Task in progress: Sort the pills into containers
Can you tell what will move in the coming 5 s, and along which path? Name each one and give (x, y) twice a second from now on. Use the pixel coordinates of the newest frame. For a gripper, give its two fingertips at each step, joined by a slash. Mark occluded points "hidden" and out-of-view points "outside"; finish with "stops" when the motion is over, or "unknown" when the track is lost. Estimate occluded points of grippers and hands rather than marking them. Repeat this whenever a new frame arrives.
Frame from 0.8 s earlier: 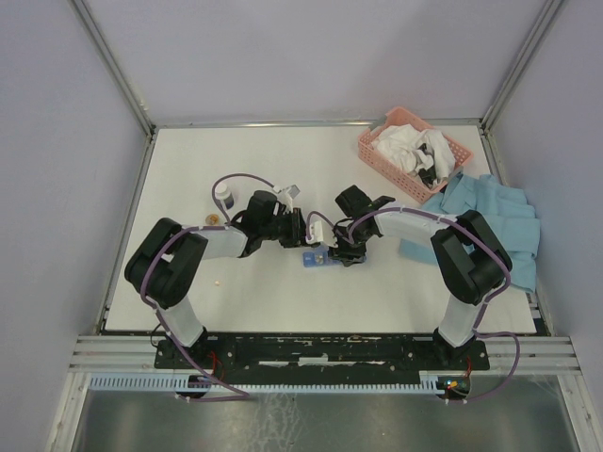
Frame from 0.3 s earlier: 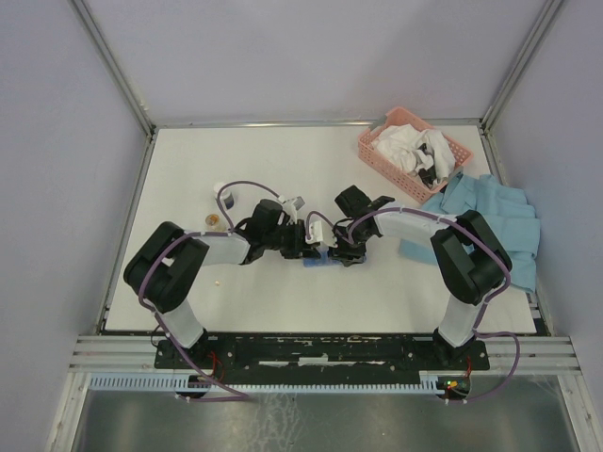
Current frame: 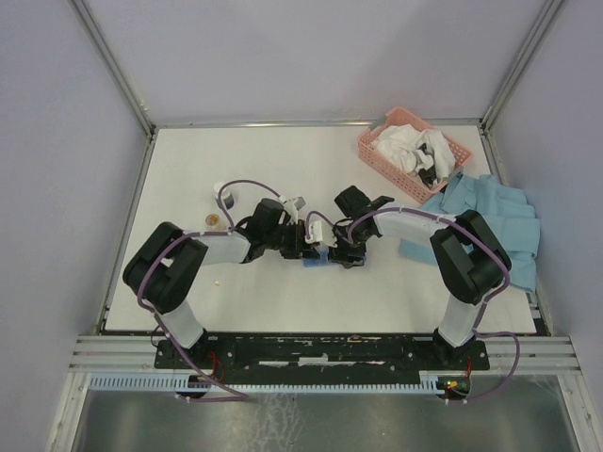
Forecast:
robot's left gripper: (317, 256)/(318, 256) (317, 249)/(319, 249) (297, 252)/(301, 252) (295, 258)/(301, 258) (296, 260)/(302, 259) (299, 254)/(305, 254) (300, 241)/(308, 239) (303, 242)/(309, 241) (304, 242)/(310, 241) (299, 224)/(312, 224) (270, 197)/(288, 206)
robot's right gripper: (346, 267)/(344, 248) (345, 266)/(343, 240) (327, 249)/(327, 248) (316, 258)/(316, 258) (320, 262)/(320, 262) (322, 254)/(322, 250) (322, 244)/(324, 240) (321, 242)/(321, 241) (319, 242)/(319, 241) (332, 226)/(338, 209) (362, 198)/(385, 174)

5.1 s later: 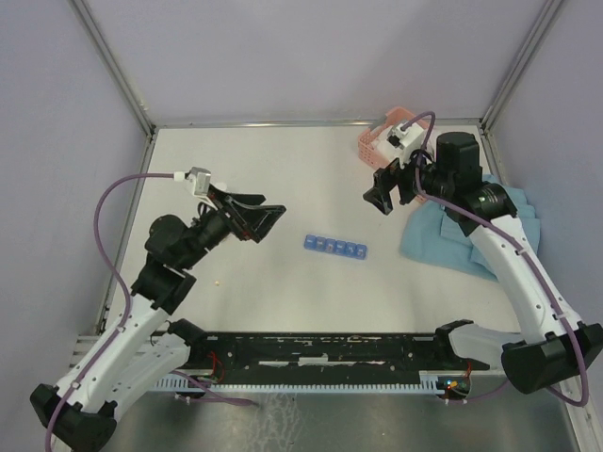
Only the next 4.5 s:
robot's left gripper: (264, 195)/(283, 205) (245, 188)/(265, 199) (245, 192)/(265, 203) stops
robot's right gripper: (364, 195)/(388, 172) (379, 173)/(411, 156) (381, 174)/(413, 158) stops

